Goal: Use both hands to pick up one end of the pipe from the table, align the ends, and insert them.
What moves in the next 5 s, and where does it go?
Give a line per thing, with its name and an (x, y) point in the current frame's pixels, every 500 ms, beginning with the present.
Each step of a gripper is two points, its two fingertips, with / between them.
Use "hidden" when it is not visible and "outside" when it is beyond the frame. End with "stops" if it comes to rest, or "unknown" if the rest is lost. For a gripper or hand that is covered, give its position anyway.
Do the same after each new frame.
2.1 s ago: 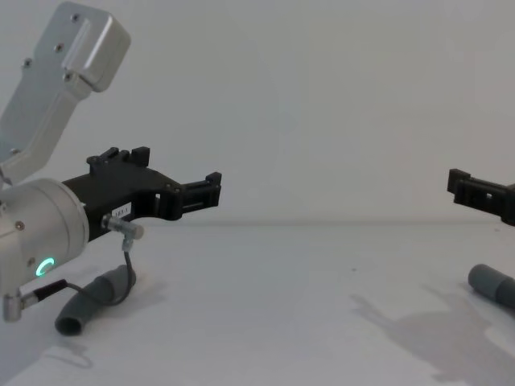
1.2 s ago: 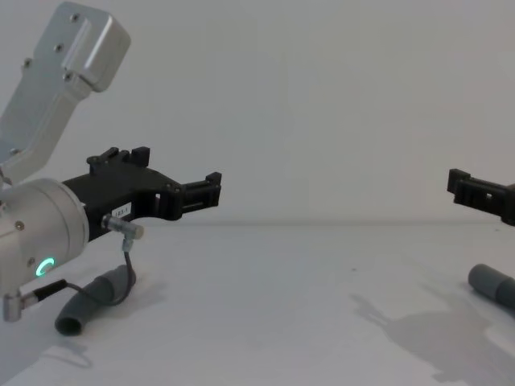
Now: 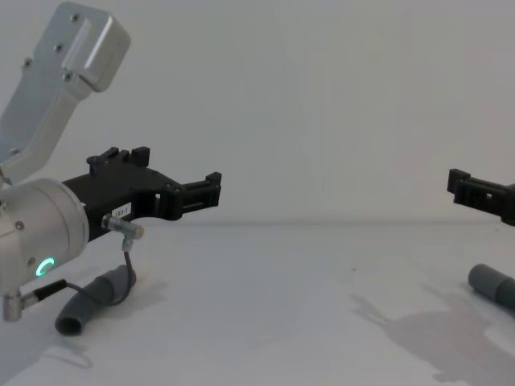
left gripper: (215, 182)/(142, 156) (215, 182)/(142, 156) (212, 175)/(138, 149) (203, 188)/(134, 164) (188, 213)/(124, 193) (178, 214)/(114, 192) (157, 236)/(96, 210) (134, 267)/(73, 238) (117, 279)/(53, 252) (115, 291)/(50, 271) (121, 297)/(61, 279)

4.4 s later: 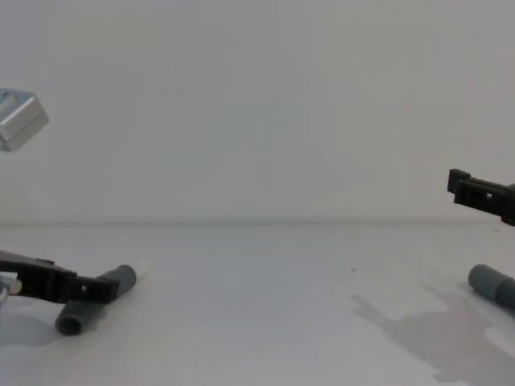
left gripper: (113, 290)/(47, 269) (120, 296)/(59, 277) (126, 301)/(71, 285) (129, 305)/(78, 288) (118, 303)/(87, 290) (112, 302)/(93, 292) stops
right gripper: (455, 180)/(513, 170) (455, 180)/(513, 170) (455, 180)/(513, 170) (455, 180)/(513, 170) (455, 180)/(513, 170) (455, 180)/(513, 170) (480, 196)/(513, 186) outside outside outside (505, 274)/(513, 258)

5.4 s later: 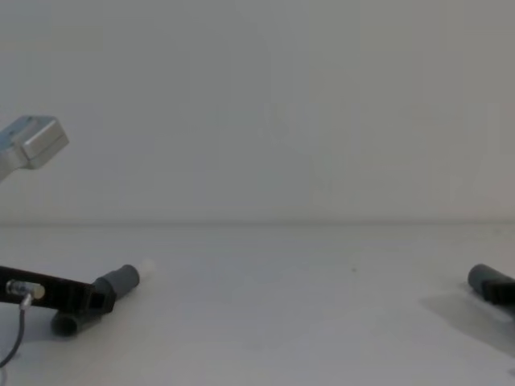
gray corrugated pipe with white connector: (102, 294) (102, 294) (102, 294) (102, 294) (102, 294) (102, 294) (105, 294) (129, 262) (156, 236) (173, 235) (181, 246)
left gripper: (110, 302)/(94, 292) (110, 302)/(94, 292) (110, 302)/(94, 292) (110, 302)/(94, 292) (110, 302)/(94, 292) (110, 302)/(94, 292) (113, 300)/(97, 290) (139, 269)/(123, 260) (162, 245)/(146, 233) (174, 246)/(159, 229) (178, 259)/(167, 238)
right gripper: (488, 291)/(513, 275) (483, 305)/(513, 286) (485, 310)/(513, 289) (493, 306)/(513, 291) (505, 301)/(513, 293) (511, 298)/(513, 292) stops

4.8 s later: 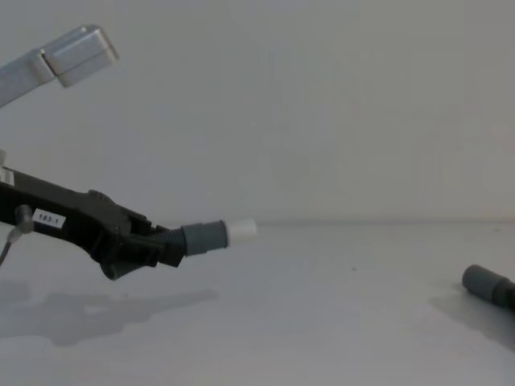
gray corrugated pipe with white connector: (179, 244) (184, 248) (187, 249) stops
gray corrugated pipe with socket end: (507, 295) (507, 295) (500, 288) (480, 277) (448, 274) (415, 273) (385, 265) (366, 244) (354, 242) (341, 239) (339, 236)
left gripper: (176, 257)/(164, 236) (180, 262)/(171, 240) (183, 265)/(175, 240) stops
right gripper: (511, 298)/(513, 292) (511, 298)/(513, 292) (502, 292)/(513, 283) (479, 279)/(492, 267) (441, 276)/(451, 260) (405, 274)/(410, 256) (377, 265)/(378, 245) (358, 245)/(359, 225) (346, 242)/(346, 223) (333, 239)/(334, 220) (330, 236)/(331, 216)

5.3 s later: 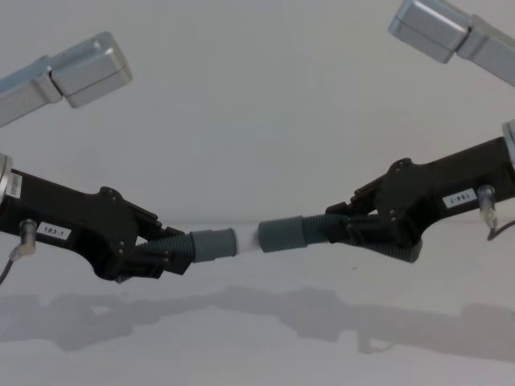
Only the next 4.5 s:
gray corrugated pipe with white connector: (190, 249) (193, 245) (196, 242) (199, 240) stops
gray corrugated pipe with socket end: (340, 233) (344, 230) (352, 229) (360, 228) (368, 224) (370, 231) (368, 233) (364, 232) (360, 230) (357, 229)
left gripper: (184, 264)/(177, 239) (187, 259)/(181, 234) (188, 257)/(184, 231) (190, 254)/(187, 228) stops
right gripper: (331, 233)/(332, 213) (336, 230)/(336, 211) (343, 229)/(345, 210) (351, 228)/(353, 209) (358, 223)/(360, 205) (358, 230)/(362, 211) (356, 233)/(359, 214) (352, 232)/(355, 212) (349, 230)/(352, 211) (346, 229)/(349, 210)

